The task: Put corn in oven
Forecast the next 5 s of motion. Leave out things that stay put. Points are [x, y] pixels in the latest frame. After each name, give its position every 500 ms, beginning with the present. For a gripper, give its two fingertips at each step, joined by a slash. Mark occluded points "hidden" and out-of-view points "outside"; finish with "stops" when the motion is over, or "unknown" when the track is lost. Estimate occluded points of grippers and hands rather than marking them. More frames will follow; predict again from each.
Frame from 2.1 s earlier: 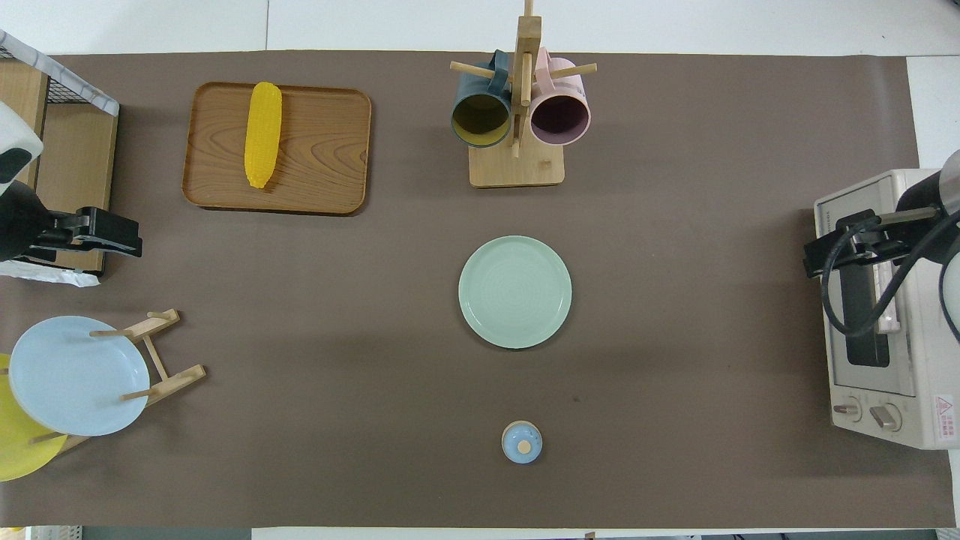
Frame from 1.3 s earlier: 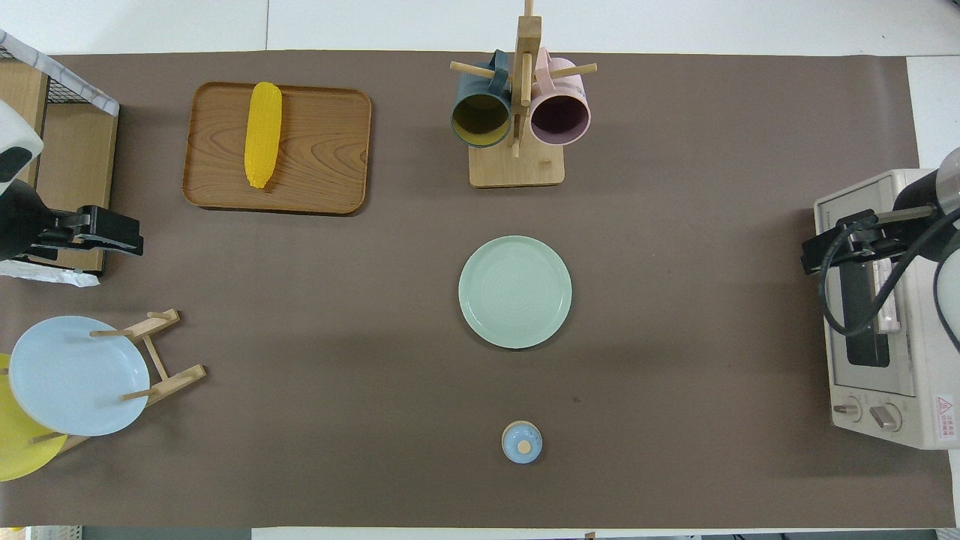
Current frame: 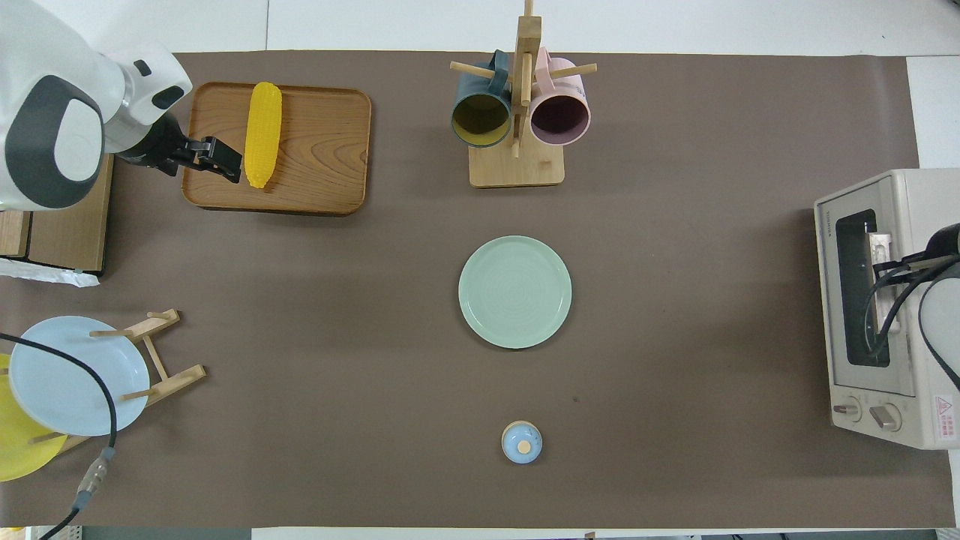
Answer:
yellow corn cob: [262, 135] [262, 135] [262, 135] [262, 134] [265, 132] [316, 179] [419, 261] [494, 298] [511, 298] stops
oven door with glass window: [866, 285] [856, 285] [827, 287] [800, 290] [779, 294] stops
robot's left gripper: [232, 173]/[173, 168] [272, 137]/[222, 132] [286, 138]/[239, 132] [278, 135]/[250, 131] [280, 124]/[250, 124] [321, 173]/[287, 173] [460, 260]/[425, 260] [513, 286]/[480, 286] [524, 289]/[493, 289] [529, 289]/[480, 288] [418, 248]/[356, 251]
robot's right gripper: [887, 276]/[886, 276] [871, 276]/[870, 276] [807, 278]/[806, 278] [745, 272]/[745, 273] [722, 278]/[722, 278] [703, 278]/[703, 278] [714, 264]/[691, 266] [735, 256]/[680, 261] [724, 251]/[669, 259] [719, 249]/[664, 257] [667, 246]/[610, 252]

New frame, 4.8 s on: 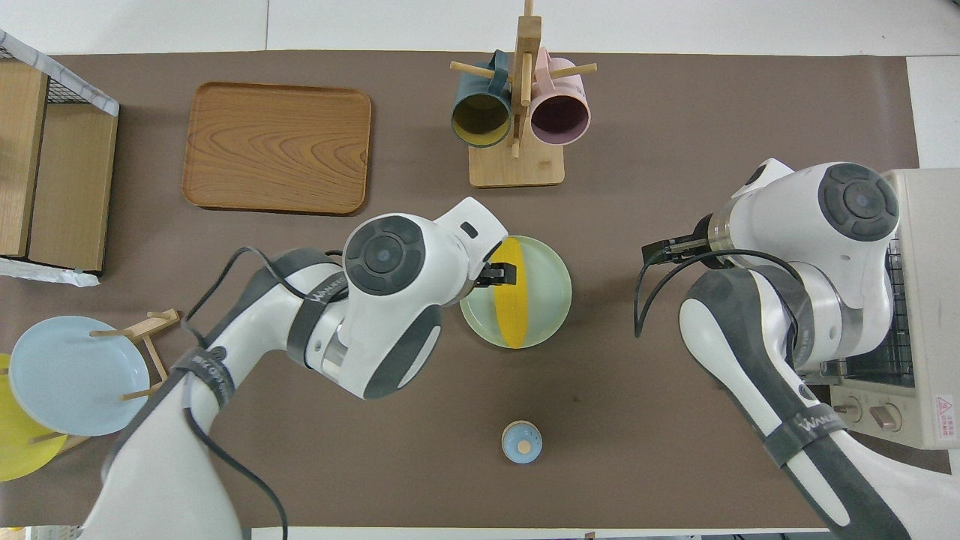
yellow corn cob: [511, 293] hidden [511, 293] [511, 293] [511, 293] [545, 273] hidden hidden hidden hidden hidden
light green plate: [514, 291] [514, 291] [514, 291] [514, 291] [514, 291] [533, 274] hidden hidden hidden hidden [850, 272]
robot's left gripper: [498, 274]/[442, 275] [320, 225]/[254, 232] [180, 228]/[106, 235] [170, 266]/[94, 269] [167, 242]/[92, 247] [168, 238]/[92, 241] [153, 237]/[73, 239] [163, 239]/[84, 240] stops
robot's right gripper: [710, 248]/[654, 257] [585, 258]/[524, 263] [475, 261]/[420, 261] [467, 278]/[434, 279] [472, 293]/[452, 294] [483, 281]/[481, 281] [563, 262]/[561, 263] [682, 296]/[680, 297] [767, 281]/[765, 281] [793, 284]/[791, 284] [810, 286]/[795, 289]

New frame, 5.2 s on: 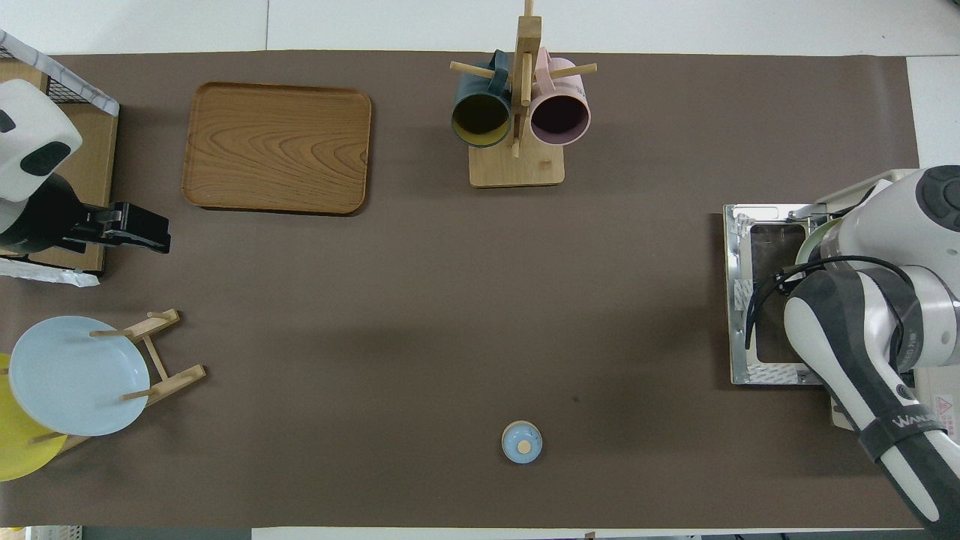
light green plate: [850, 272] hidden hidden [859, 273] [859, 273] [859, 273] hidden hidden [900, 279] stops
oven door with glass window: [777, 294] [777, 294] [777, 294] [777, 294] [777, 294] [778, 294] [802, 290] [838, 286] [866, 285] stops
robot's right gripper: [813, 285]/[789, 289] [767, 272]/[754, 275] [715, 308]/[714, 308] [707, 317]/[706, 317] [715, 316]/[714, 316] [721, 316]/[721, 316] [746, 299]/[746, 299] [841, 279]/[841, 279] [895, 276]/[894, 276] [858, 245]/[857, 246] [842, 252]/[800, 261]

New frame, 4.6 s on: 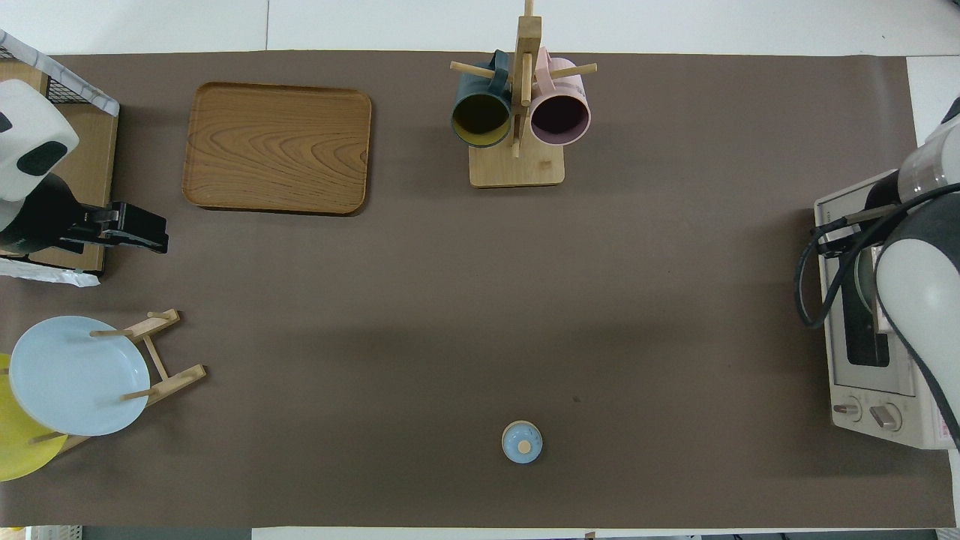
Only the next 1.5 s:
robot's right gripper: [829, 248]/[828, 248] [850, 252]/[795, 263] [874, 245]/[798, 261] [883, 245]/[806, 260]

